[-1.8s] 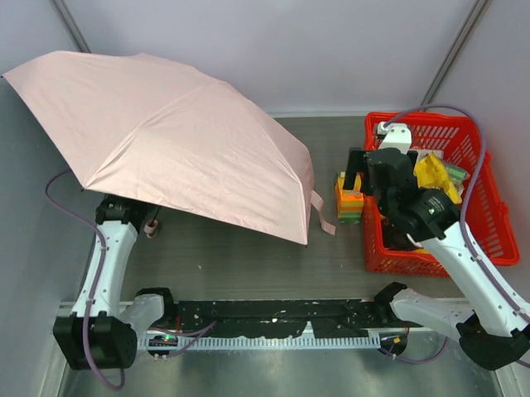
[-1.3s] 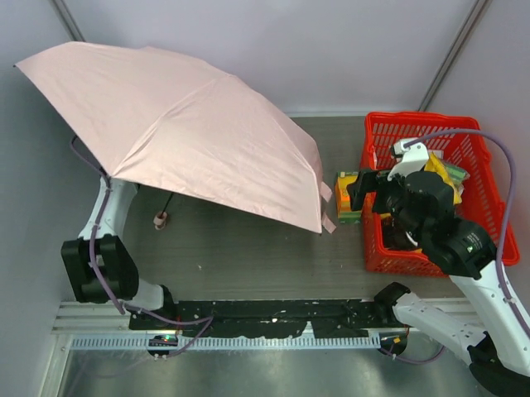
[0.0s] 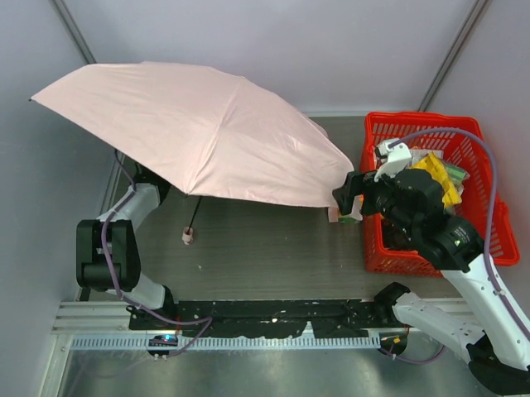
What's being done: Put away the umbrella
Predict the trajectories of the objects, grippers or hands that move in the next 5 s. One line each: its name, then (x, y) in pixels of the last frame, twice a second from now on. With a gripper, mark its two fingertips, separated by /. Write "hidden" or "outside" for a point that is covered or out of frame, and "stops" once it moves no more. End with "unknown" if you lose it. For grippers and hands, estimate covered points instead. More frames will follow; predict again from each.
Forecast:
pink umbrella with black lining: (199, 141) (200, 109) (209, 88) (230, 95) (235, 98) (231, 98) (230, 101) (243, 95) (260, 84) (253, 87) (256, 87)
robot's left gripper: (222, 164)/(228, 159) (216, 143)/(217, 142) (217, 130)/(218, 129) (244, 145)/(245, 145) (237, 151)/(239, 151) (234, 153)/(236, 152) (227, 154)/(241, 153) (219, 188)/(238, 187) (260, 183)/(273, 187) (261, 183)/(270, 189) (232, 176)/(242, 182)
robot's right gripper: (334, 191)/(365, 184) (350, 181)/(384, 178) (329, 188)/(355, 177) (262, 155)/(283, 156) (234, 125)/(253, 129) (217, 121)/(232, 124) (215, 122)/(216, 122) (234, 109)/(234, 109) (241, 99)/(238, 100) (235, 103)/(232, 103) (227, 107)/(224, 107)

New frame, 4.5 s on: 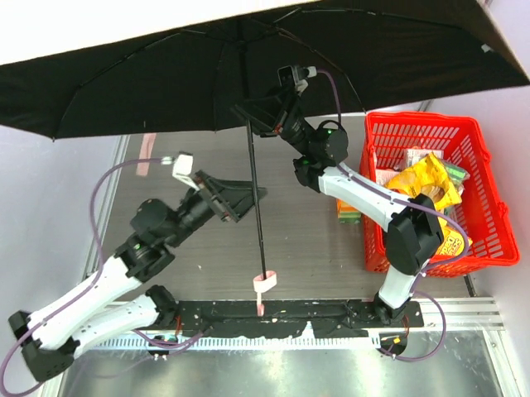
pink umbrella with black lining: (253, 87) (257, 87) (222, 91) (210, 93) (212, 93) (211, 92) (210, 92) (218, 96) (223, 98) (218, 96) (213, 95)
robot's left gripper: (254, 183)/(265, 189) (241, 176)/(252, 182) (259, 187)/(261, 187) (236, 186)/(239, 186) (237, 186)/(239, 185) (238, 186)/(241, 186) (235, 184)/(238, 183) (235, 188)/(238, 188) (236, 195)/(239, 196) (231, 194)/(234, 195) (218, 182)/(221, 182)
robot's right gripper: (234, 103)/(231, 104) (226, 106)/(223, 106) (215, 105)/(213, 107) (204, 78)/(214, 85) (201, 77)/(210, 84) (205, 61)/(212, 71) (199, 67)/(203, 71) (212, 78)/(217, 83) (215, 84)/(220, 85) (225, 86)/(229, 90) (204, 80)/(209, 85)

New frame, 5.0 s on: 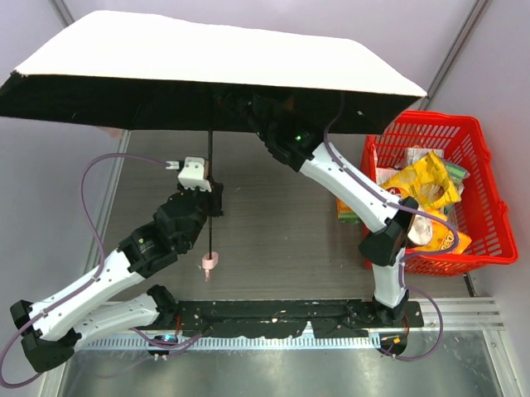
pink umbrella with black lining: (212, 95) (205, 94) (198, 92) (197, 91) (198, 92) (199, 92) (202, 93) (203, 93) (218, 100) (228, 101) (229, 101)
robot's left gripper: (218, 182)/(221, 182) (220, 186)/(224, 186) (220, 176)/(223, 176) (216, 174)/(220, 174) (217, 174)/(220, 174) (222, 180)/(225, 180) (222, 178)/(226, 179) (225, 181)/(228, 181) (223, 182)/(226, 182) (225, 173)/(234, 171) (232, 197)/(245, 193)
robot's right gripper: (202, 82)/(208, 86) (205, 157)/(206, 157) (216, 104)/(233, 112) (196, 100)/(214, 106) (197, 94)/(217, 99) (191, 89)/(204, 96) (190, 73)/(206, 79) (204, 72)/(212, 75) (217, 108)/(222, 111) (210, 136)/(213, 138) (223, 114)/(225, 117)

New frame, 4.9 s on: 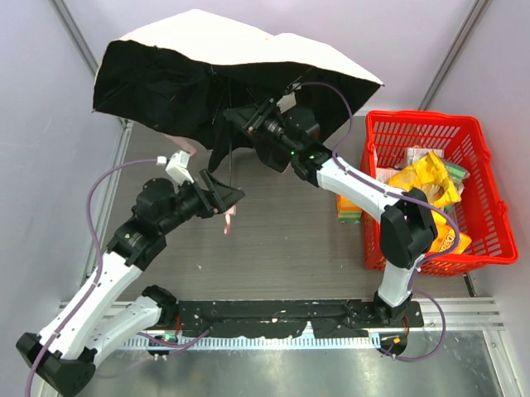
pink umbrella with black lining: (230, 99) (220, 120) (211, 117) (211, 90) (237, 164) (244, 181) (258, 147) (263, 132) (260, 137) (265, 135) (280, 128)
robot's left gripper: (228, 196)/(243, 192) (235, 178)/(236, 178) (206, 179)/(227, 177) (164, 196)/(187, 197) (169, 206)/(188, 203) (201, 226)/(216, 219) (197, 217)/(213, 207) (203, 186)/(206, 172) (202, 159)/(200, 151) (236, 157)/(236, 157) (234, 227)/(237, 233)
robot's right gripper: (223, 114)/(226, 117) (209, 140)/(212, 141) (204, 136)/(207, 138) (211, 104)/(210, 108) (235, 185)/(238, 188) (243, 204)/(246, 207) (250, 159)/(252, 160) (253, 151)/(254, 152) (256, 158)/(256, 158) (241, 165)/(242, 163) (258, 142)/(259, 139)

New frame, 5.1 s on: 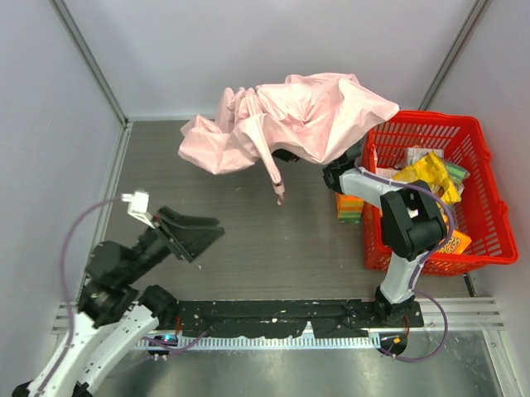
pink umbrella with black lining: (287, 127) (280, 152) (280, 157) (279, 155) (278, 154) (278, 156) (281, 156) (284, 151) (285, 154) (266, 169) (265, 182)
robot's left gripper: (218, 218)/(223, 225) (193, 139)/(214, 130) (221, 126)/(234, 126) (219, 140)/(233, 143) (229, 138)/(240, 142) (214, 145)/(228, 147) (235, 135)/(245, 141) (248, 129)/(251, 140) (242, 136)/(242, 137) (225, 144)/(225, 144) (225, 157)/(228, 161)
robot's right gripper: (258, 148)/(259, 144) (263, 177)/(261, 173) (266, 182)/(264, 177) (267, 183)/(264, 179) (265, 181)/(262, 177) (264, 181)/(262, 177) (264, 181)/(261, 177) (260, 181)/(257, 176) (257, 178)/(256, 170) (261, 200)/(264, 183) (253, 202)/(254, 200)

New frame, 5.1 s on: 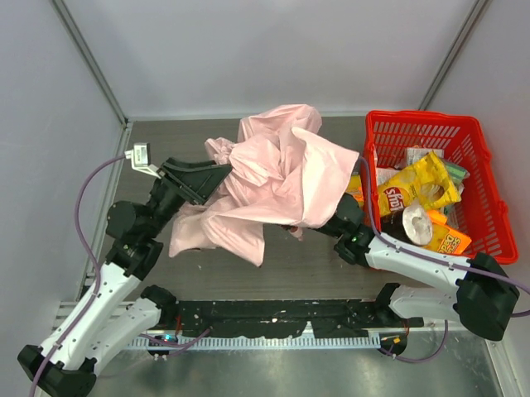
pink umbrella with black lining: (265, 184) (257, 182) (249, 184) (236, 191) (220, 196) (240, 189) (254, 193) (254, 199) (255, 192) (255, 189) (252, 184)
robot's left gripper: (226, 160)/(229, 165) (228, 150)/(235, 154) (227, 144)/(230, 144) (203, 152)/(206, 148) (197, 165)/(200, 159) (193, 176)/(205, 155) (196, 155)/(214, 155) (236, 151)/(252, 166) (248, 144)/(260, 157) (251, 138)/(260, 149) (251, 140)/(254, 142)
robot's right gripper: (252, 204)/(253, 201) (249, 199)/(250, 196) (244, 201)/(248, 194) (260, 214)/(275, 194) (239, 204)/(247, 194) (250, 206)/(251, 204) (264, 202)/(265, 200) (262, 204)/(262, 202) (259, 201)/(259, 199) (256, 198)/(256, 196) (254, 200)/(256, 188)

